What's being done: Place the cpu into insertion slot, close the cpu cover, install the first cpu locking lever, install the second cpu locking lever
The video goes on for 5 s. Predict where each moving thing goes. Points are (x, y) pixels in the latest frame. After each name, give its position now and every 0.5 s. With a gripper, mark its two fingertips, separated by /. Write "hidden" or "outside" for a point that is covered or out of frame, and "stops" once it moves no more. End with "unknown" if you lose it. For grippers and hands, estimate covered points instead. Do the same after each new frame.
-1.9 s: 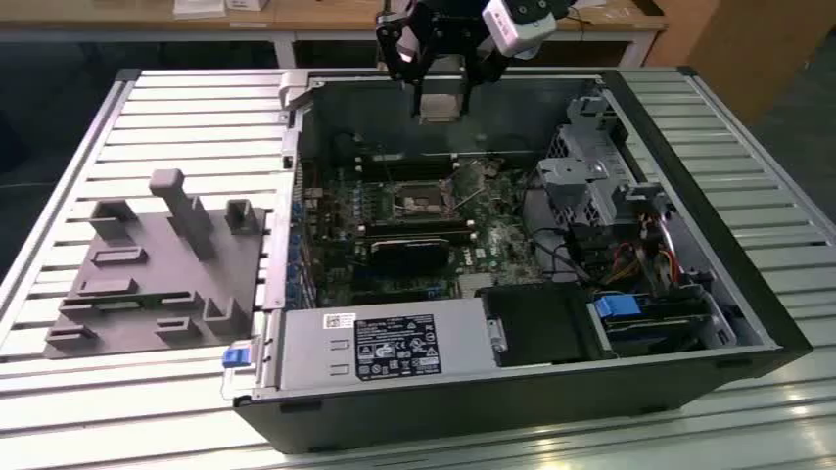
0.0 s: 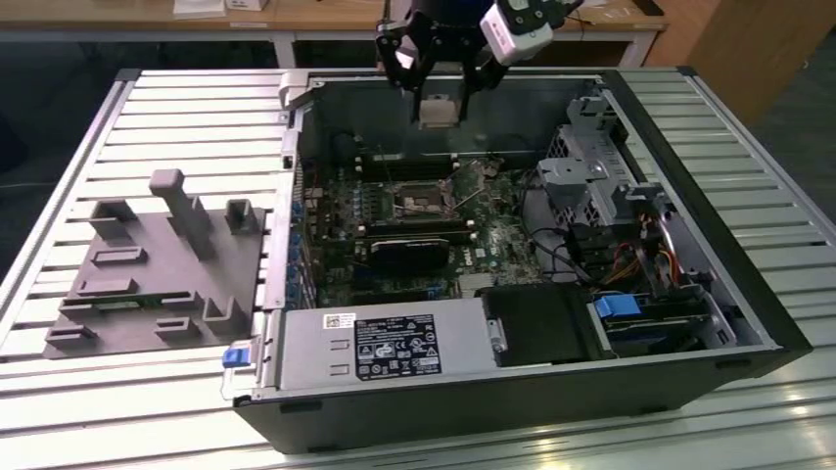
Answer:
square silver CPU: (439, 114) (438, 119) (436, 125) (435, 131) (435, 135) (434, 140) (431, 144) (429, 146) stops
gripper: (455, 128)/(418, 128) (454, 133)/(417, 133) (453, 138)/(417, 139) (452, 143)/(416, 144) (451, 148)/(415, 148) (449, 152)/(414, 152) (446, 156)/(412, 157) stops

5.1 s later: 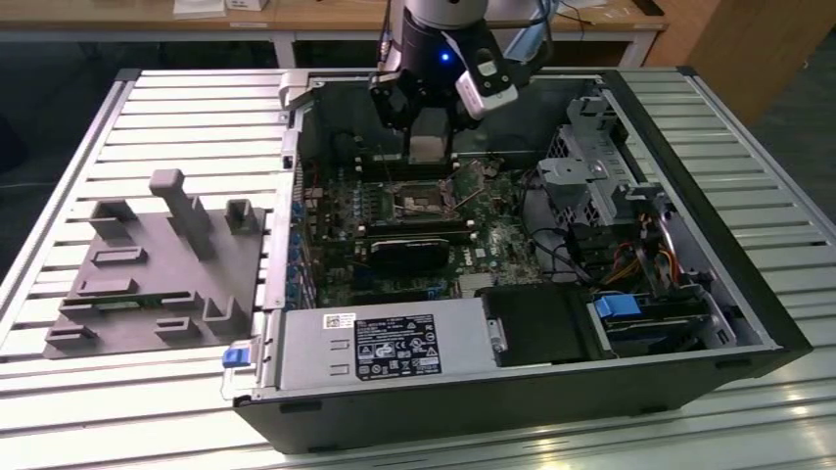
gripper: (443, 159)/(409, 159) (444, 161)/(410, 159) (444, 163)/(411, 159) (445, 166)/(413, 159) (445, 168)/(414, 159) (446, 170)/(415, 159) (446, 172)/(417, 160) (446, 174)/(419, 160) stops

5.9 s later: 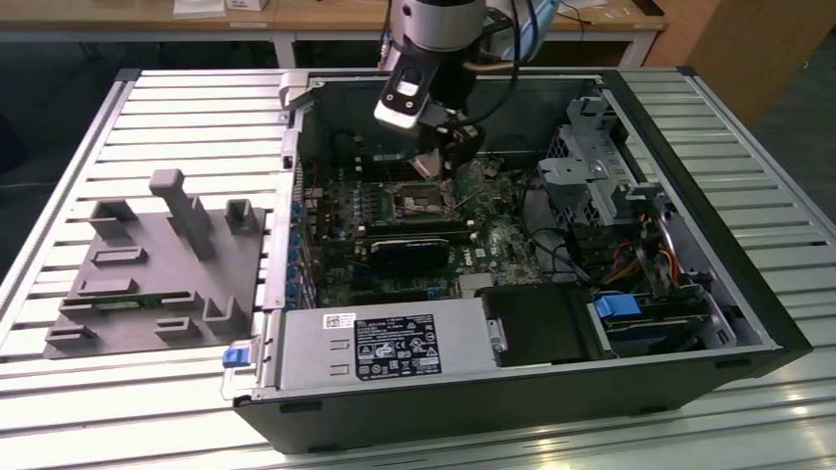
square silver CPU: (430, 163) (430, 165) (431, 166) (432, 167) (433, 169) (434, 170) (434, 174) (433, 177) (432, 180) stops
gripper: (445, 184)/(427, 163) (444, 186)/(429, 164) (443, 188)/(431, 165) (443, 190)/(433, 166) (442, 191)/(434, 168) (440, 194)/(436, 170) (439, 196)/(436, 172) (437, 199)/(434, 174) stops

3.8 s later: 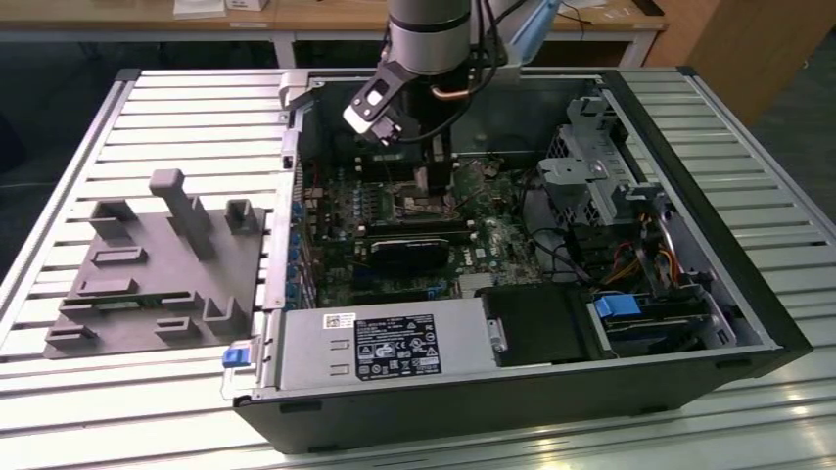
square silver CPU: (432, 179) (432, 181) (431, 183) (430, 186) (428, 188) (426, 190) (424, 193) stops
gripper: (437, 201)/(434, 176) (435, 202)/(432, 178) (435, 203)/(431, 179) (434, 205)/(430, 181) (431, 207)/(428, 183) (428, 208)/(425, 185) (426, 210)/(423, 187) (425, 213)/(422, 190) stops

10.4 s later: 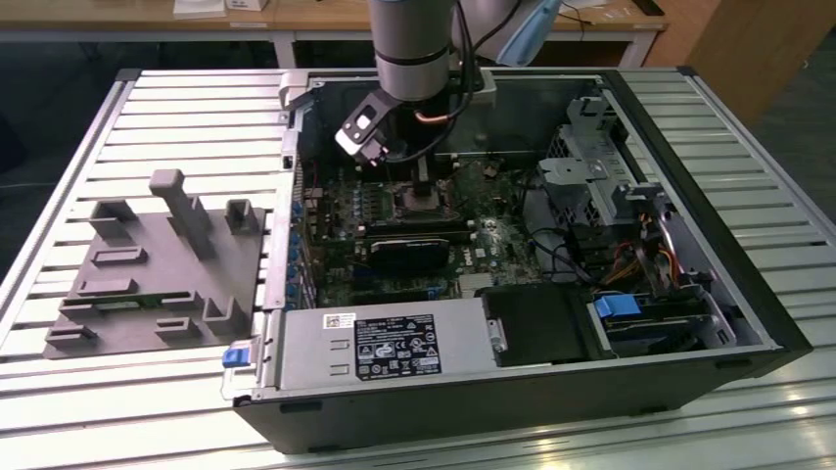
gripper: (423, 200)/(423, 200) (424, 195)/(424, 195) (424, 188)/(424, 188) (425, 181)/(425, 181) (426, 176)/(426, 176) (427, 174)/(427, 174) (427, 174)/(427, 174) (427, 174)/(427, 174) (430, 174)/(430, 174) (438, 174)/(438, 174) (450, 173)/(450, 173)

